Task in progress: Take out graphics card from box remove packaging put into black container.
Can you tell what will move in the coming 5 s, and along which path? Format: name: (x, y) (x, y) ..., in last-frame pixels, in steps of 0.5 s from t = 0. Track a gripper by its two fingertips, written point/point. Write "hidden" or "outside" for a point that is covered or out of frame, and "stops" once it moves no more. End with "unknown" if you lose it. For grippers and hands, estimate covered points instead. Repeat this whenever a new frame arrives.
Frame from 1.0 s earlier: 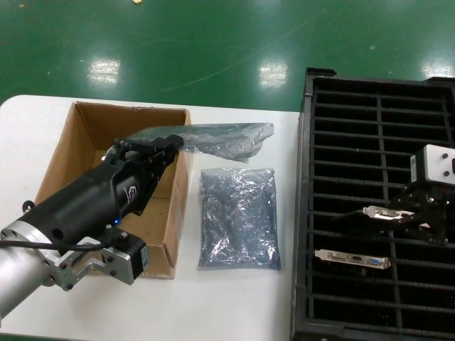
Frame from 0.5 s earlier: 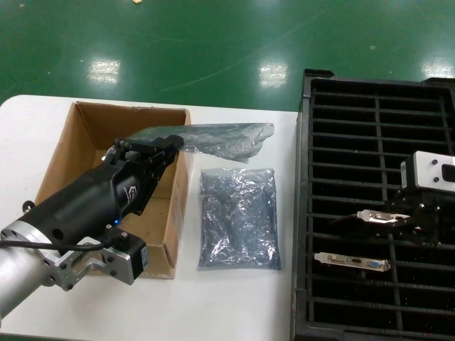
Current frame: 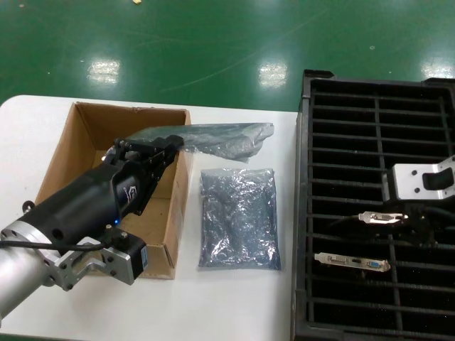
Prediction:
translucent anti-static bag: (203, 141) (203, 141) (203, 141) (203, 141) (210, 137) (231, 136) (262, 174) (251, 202) (244, 228) (243, 234) (243, 234)
graphics card with silver bracket: (375, 224) (367, 224) (358, 225) (354, 226) stops
robot's left gripper: (179, 141)/(179, 146) (179, 141)/(179, 146) (179, 141)/(179, 146) (179, 141)/(179, 146) (179, 141)/(179, 146) (203, 126)/(206, 130) (244, 174)/(248, 176) (222, 189)/(227, 190) (200, 162)/(214, 166) outside/(165, 41) (115, 7)/(180, 71)
robot's right gripper: (384, 229)/(382, 220) (369, 229)/(367, 216) (363, 235)/(357, 205) (370, 234)/(366, 178) (394, 217)/(426, 150) (397, 219)/(433, 148) (397, 219)/(433, 148) (397, 219)/(433, 148) (397, 219)/(433, 148) (397, 219)/(433, 148) (367, 213)/(408, 145)

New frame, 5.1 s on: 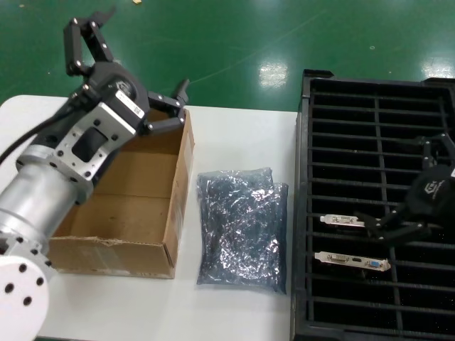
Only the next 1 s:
robot's left gripper: (116, 15)/(184, 80) (115, 57)/(191, 113) (104, 100)/(182, 140)
robot's right gripper: (360, 211)/(402, 143) (337, 197)/(391, 138) (338, 187)/(403, 141)

